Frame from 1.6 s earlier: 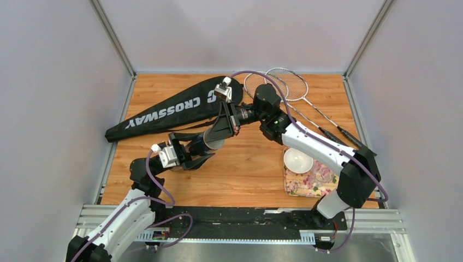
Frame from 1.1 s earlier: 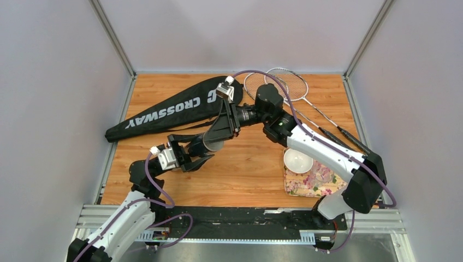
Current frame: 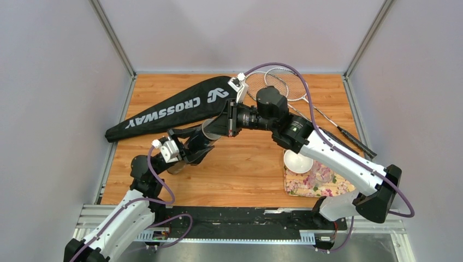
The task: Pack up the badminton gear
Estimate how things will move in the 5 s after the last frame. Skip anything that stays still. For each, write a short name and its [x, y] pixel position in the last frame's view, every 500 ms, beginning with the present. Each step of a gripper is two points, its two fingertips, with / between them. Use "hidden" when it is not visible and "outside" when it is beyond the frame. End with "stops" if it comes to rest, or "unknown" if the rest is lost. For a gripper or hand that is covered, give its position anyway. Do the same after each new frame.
black shuttlecock tube: [192, 148] [195, 145] [208, 149] [233, 159] [258, 158] [267, 161] stops
robot's left gripper: [205, 128]/[215, 145] [208, 125]/[218, 141] [219, 125]/[230, 131] [236, 134]/[249, 133] [259, 135]/[272, 132] [264, 135]/[277, 131] [263, 135]/[277, 133] [241, 116]/[257, 120] [171, 125]/[187, 124] [174, 132]/[188, 130] [181, 135]/[190, 134]
robot's right gripper: [203, 131]/[203, 131] [214, 123]/[223, 120] [265, 138]/[279, 134] [275, 149]/[290, 146] [276, 150]/[291, 147] [276, 151]/[292, 148] [275, 151]/[290, 149] [264, 139]/[278, 140] [213, 119]/[224, 124] [199, 120]/[208, 125] [211, 119]/[218, 123]

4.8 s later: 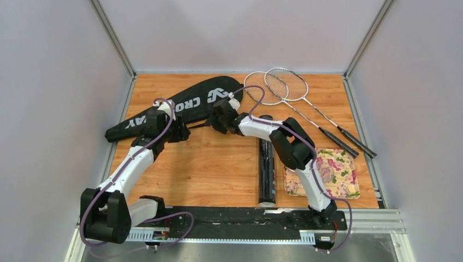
black Crossway racket bag: [181, 108] [181, 108] [180, 111] [179, 114] [178, 117] [187, 118] [198, 122] [195, 131] [199, 132] [201, 133] [203, 132]
robot's left gripper: [179, 133]/[190, 131] [183, 137]/[193, 137] [191, 131]/[205, 137] [193, 116]/[205, 124] [193, 111]/[208, 123] [193, 110]/[196, 112] [199, 91]/[199, 91] [210, 102]/[210, 102] [211, 97]/[211, 97] stops
robot's right gripper: [207, 122]/[216, 127] [214, 119]/[215, 120] [215, 115]/[215, 115] [215, 112]/[215, 112] [218, 109]/[218, 109] [218, 107]/[218, 107] [214, 93]/[223, 97] [219, 121]/[232, 123] [216, 131]/[224, 132] [217, 138]/[220, 138] [220, 138]/[220, 138]

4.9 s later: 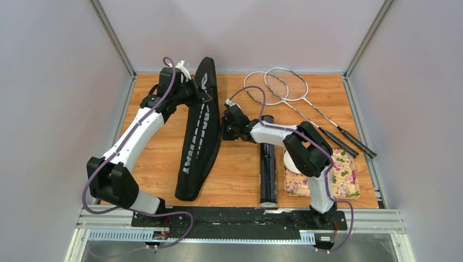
black Crossway racket bag: [200, 132] [215, 128] [215, 140] [214, 140] [214, 139] [213, 138] [208, 141] [205, 142] [206, 141] [202, 141] [194, 140]
robot's left gripper: [211, 97]/[211, 97] [188, 129]/[191, 128] [200, 133]/[209, 133] [214, 145]/[218, 145] [209, 141]/[220, 142] [202, 132]/[202, 132] [197, 137]/[197, 137] [190, 138]/[190, 138] [184, 135]/[189, 131] [187, 126]/[187, 126] [180, 128]/[180, 128]
robot's right gripper: [219, 137]/[219, 137] [219, 127]/[219, 127] [219, 132]/[219, 132] [217, 132]/[217, 132] [216, 134]/[216, 134] [223, 129]/[223, 129] [213, 131]/[221, 127] [213, 132]/[213, 132] [208, 136]/[208, 136] [206, 135]/[206, 135] [205, 127]/[213, 121]

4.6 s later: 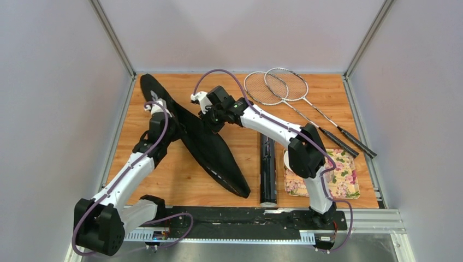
white badminton racket: [315, 108] [315, 108] [315, 108] [315, 108] [316, 108] [318, 107] [318, 107] [317, 107] [316, 106] [312, 97] [297, 93]
robot's left gripper: [184, 126]/[184, 126] [179, 129]/[179, 129] [182, 129]/[182, 129] [188, 126]/[188, 126] [193, 125]/[193, 125] [193, 125]/[193, 125] [193, 125]/[193, 125] stops
robot's right gripper: [208, 131]/[208, 131] [203, 126]/[213, 120] [282, 95]/[295, 94] [310, 105]/[322, 105] [310, 113]/[321, 112] [315, 101]/[326, 99] [311, 105]/[319, 103] [312, 105]/[314, 105] [312, 104]/[312, 104] [313, 86]/[313, 86] [296, 84]/[296, 84]

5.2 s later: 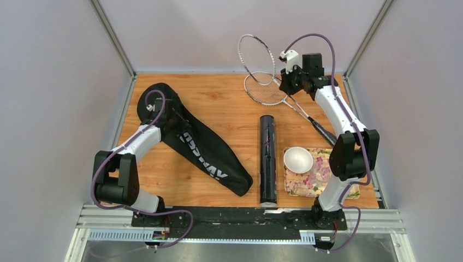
black Crossway racket bag: [192, 140] [192, 135] [193, 135] [195, 134] [199, 134] [198, 133] [198, 130] [202, 131] [205, 132] [204, 132] [201, 131]
white badminton racket: [286, 92] [253, 108] [243, 126] [237, 138] [236, 141] [235, 142] [229, 146] [224, 148] [217, 143] [213, 134] [211, 132]
robot's left gripper: [189, 125]/[189, 125] [187, 122]/[187, 122] [186, 118]/[186, 118] [187, 119]/[187, 119] [189, 118]/[189, 118] [184, 118]/[184, 118] [185, 116]/[185, 116] [192, 118]/[192, 118] [197, 120]/[197, 120] [196, 124]/[196, 124] [193, 126]/[193, 126]
robot's right gripper: [281, 88]/[281, 88] [253, 108]/[253, 108] [242, 131]/[242, 131] [229, 132]/[229, 132] [235, 139]/[236, 139] [233, 142]/[233, 142] [225, 144]/[225, 144] [214, 137]/[214, 137] [206, 130]/[206, 130] [194, 117]/[194, 117] [191, 123]/[192, 123]

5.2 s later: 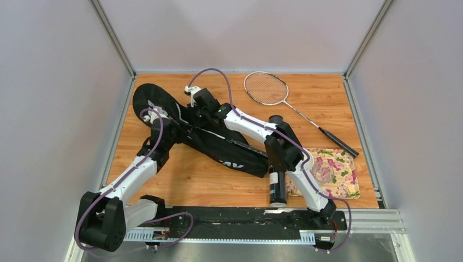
black Crossway racket bag: [200, 131] [206, 141] [205, 148] [205, 148] [205, 148] [204, 134] [206, 134] [209, 136] [212, 138] [211, 139] [208, 141]
white badminton racket: [210, 132] [214, 140] [211, 148] [211, 148] [211, 148] [211, 133] [213, 133] [214, 135] [215, 137] [213, 139] [210, 142]
robot's left gripper: [192, 126]/[192, 126] [199, 131]/[199, 131] [197, 134]/[197, 134] [196, 134]/[196, 134] [197, 134]/[197, 134] [195, 123]/[195, 123] [196, 123]/[196, 123] [195, 124]/[195, 124] [193, 126]/[193, 126] stops
robot's right gripper: [191, 122]/[191, 122] [184, 106]/[184, 106] [215, 136]/[221, 131] [237, 166]/[242, 160] [233, 171]/[238, 164] [232, 152]/[234, 149] [233, 152]/[236, 150] [230, 153]/[233, 150] [229, 160]/[233, 158] [224, 162]/[232, 158] [236, 110]/[248, 105]

